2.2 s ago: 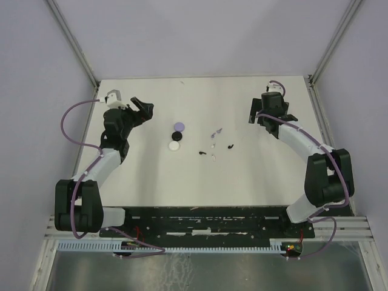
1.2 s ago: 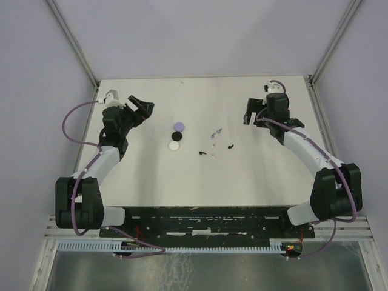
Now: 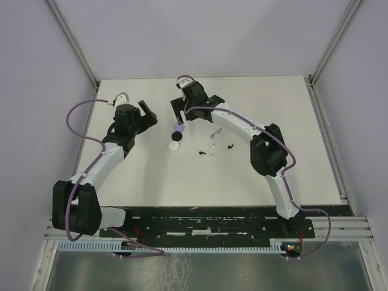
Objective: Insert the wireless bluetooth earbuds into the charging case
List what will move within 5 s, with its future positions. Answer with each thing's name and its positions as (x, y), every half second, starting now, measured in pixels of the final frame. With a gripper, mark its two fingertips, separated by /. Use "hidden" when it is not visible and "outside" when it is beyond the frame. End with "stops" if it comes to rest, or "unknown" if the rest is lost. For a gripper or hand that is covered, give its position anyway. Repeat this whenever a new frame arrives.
purple charging case: (179, 127) (179, 127) (179, 127) hidden hidden hidden hidden (203, 127) stops
robot's left gripper: (138, 125)/(154, 115) (134, 128)/(151, 119) (134, 129)/(151, 119) (135, 129)/(151, 120) (135, 130)/(151, 120) (148, 125)/(162, 117) (177, 120)/(186, 114) (187, 121)/(193, 117) (195, 124)/(200, 121) (198, 122)/(201, 119) (199, 122)/(202, 119)
robot's right gripper: (179, 119)/(196, 112) (172, 124)/(188, 117) (172, 128)/(187, 121) (174, 129)/(187, 123) (177, 127)/(185, 124) (191, 120)/(200, 116) (200, 127)/(208, 122) (199, 133)/(206, 126) (199, 129)/(205, 122) stops

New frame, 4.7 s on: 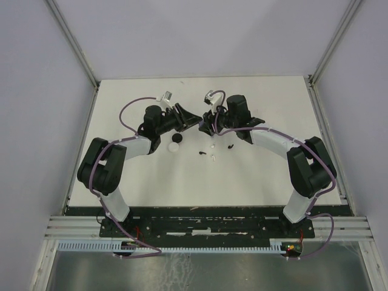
purple charging case: (204, 126) (204, 125) (204, 125) hidden (203, 122) (203, 122) (201, 122) (200, 121) (193, 119) stops
robot's left gripper: (199, 122)/(202, 119) (200, 123)/(203, 120) (200, 122)/(202, 120) (201, 121)/(202, 120) (200, 120)/(201, 118) (199, 119)/(200, 118) (199, 119)/(200, 117) (198, 116)/(199, 115) (188, 116)/(188, 114) stops
robot's right gripper: (199, 128)/(205, 121) (198, 129)/(204, 121) (198, 128)/(204, 120) (197, 128)/(207, 117) (217, 111)/(235, 103) (214, 121)/(232, 116) (205, 123)/(222, 118) (204, 124)/(221, 120) (214, 128)/(232, 123) (219, 130)/(235, 125) (221, 133)/(237, 125)

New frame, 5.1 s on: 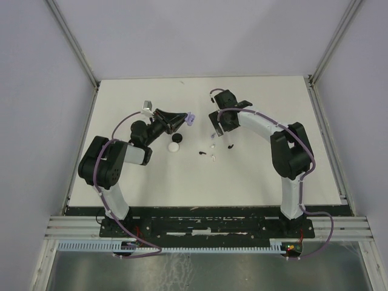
purple earbud: (219, 130) (219, 130) (220, 131) (221, 131) (221, 130) (222, 130) (222, 130) (223, 131) (223, 131) (219, 123) (209, 115)
robot's left gripper: (187, 116)/(187, 114) (185, 117)/(185, 114) (184, 116)/(184, 114) (184, 116)/(183, 114) (184, 117)/(183, 114) (184, 118)/(183, 115) (184, 118)/(183, 116) (184, 118)/(183, 116) (184, 118)/(183, 116) (188, 117)/(187, 115) (194, 114)/(194, 111)
robot's right gripper: (221, 133)/(237, 125) (221, 135)/(235, 127) (218, 131)/(232, 124) (218, 130)/(231, 122) (218, 130)/(227, 126) (219, 130)/(226, 127) (219, 130)/(225, 128) (219, 129)/(224, 128) (220, 129)/(223, 128) (217, 112)/(219, 111) (208, 111)/(210, 110)

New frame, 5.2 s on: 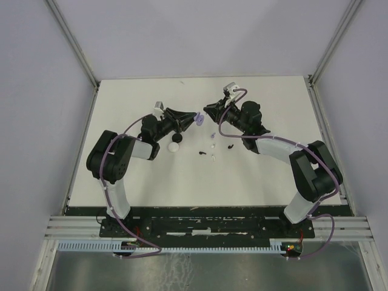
purple charging case: (199, 119) (199, 119) (199, 118) (199, 118) (199, 118) (199, 115) (197, 115) (192, 116) (189, 117) stops
robot's left gripper: (196, 116)/(196, 113) (197, 116)/(196, 114) (197, 115)/(196, 112) (197, 114)/(196, 112) (197, 114)/(196, 111) (197, 113)/(196, 111) (195, 112)/(194, 109) (186, 114)/(185, 112) stops
robot's right gripper: (204, 108)/(206, 107) (200, 111)/(202, 109) (200, 111)/(202, 109) (200, 111)/(202, 109) (200, 112)/(202, 110) (197, 117)/(207, 107) (215, 107)/(232, 101) (214, 120)/(231, 115) (219, 139)/(235, 132) (217, 141)/(232, 134) (213, 137)/(229, 130)

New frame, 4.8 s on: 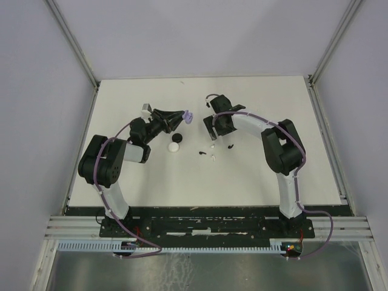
robot's right gripper: (214, 138)/(230, 131) (212, 135)/(227, 128) (211, 131)/(226, 125) (210, 132)/(223, 127) (210, 132)/(219, 129) (213, 131)/(222, 128) (214, 128)/(223, 126) (214, 131)/(221, 129) (215, 131)/(220, 130) (215, 130)/(219, 130) (218, 128)/(220, 128)

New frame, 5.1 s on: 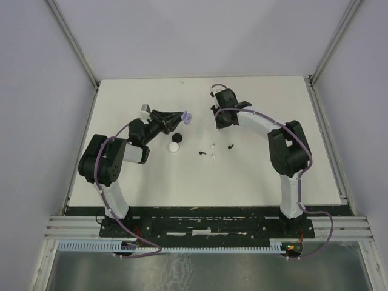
purple charging case: (186, 118) (192, 117) (198, 119) (198, 118) stops
purple earbud: (219, 130) (210, 110) (204, 108) (199, 114) stops
robot's left gripper: (183, 116)/(182, 113) (190, 115)/(189, 112) (195, 117)/(194, 114) (197, 116)/(196, 113) stops
robot's right gripper: (218, 126)/(220, 125) (210, 111)/(212, 110) (203, 109)/(204, 107) (198, 115)/(200, 113) (199, 118)/(200, 116) (199, 118)/(201, 116) (200, 117)/(202, 115) stops

